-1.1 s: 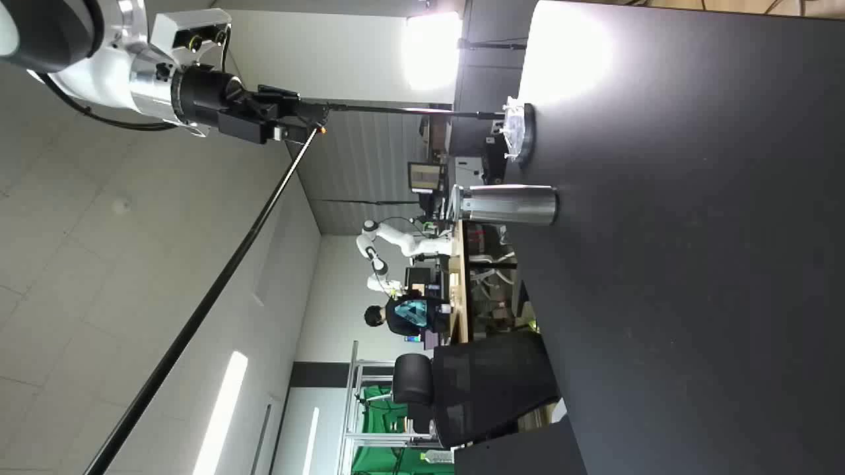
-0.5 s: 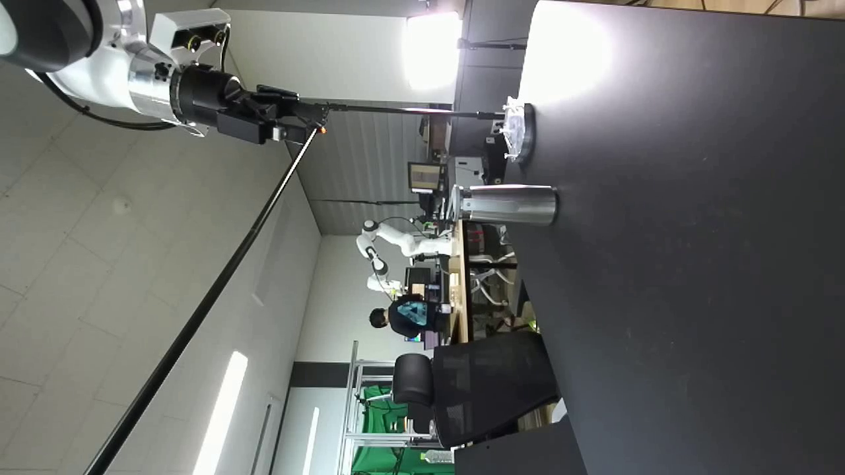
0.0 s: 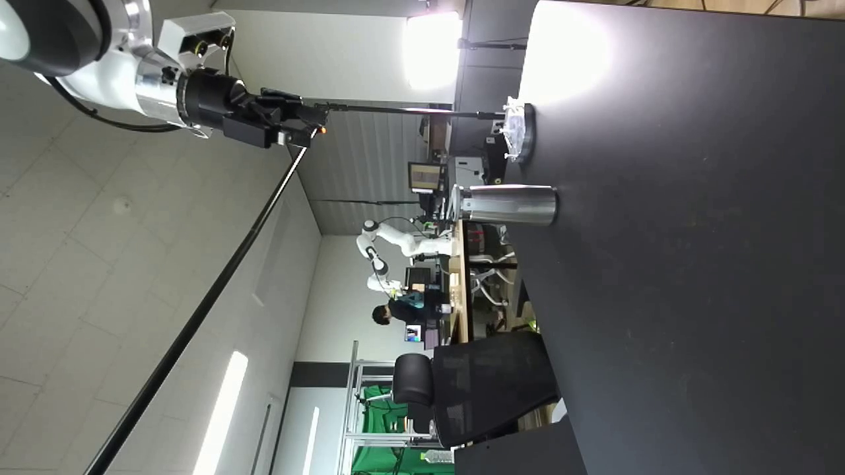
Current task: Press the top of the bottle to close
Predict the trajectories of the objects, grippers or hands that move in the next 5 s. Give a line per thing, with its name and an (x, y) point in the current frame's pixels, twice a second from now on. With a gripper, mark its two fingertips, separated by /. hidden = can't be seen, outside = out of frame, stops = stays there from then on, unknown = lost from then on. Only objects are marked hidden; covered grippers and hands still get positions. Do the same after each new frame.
robot gripper: (327, 117)/(312, 140) (380, 149)/(377, 181) (414, 180)/(416, 200) (432, 197)/(432, 206) (434, 198)/(432, 207) (437, 200)/(434, 207) (443, 203)/(440, 208) (449, 206)/(446, 208) (450, 207)/(448, 208) (451, 207)/(449, 208) (444, 205)/(441, 214)

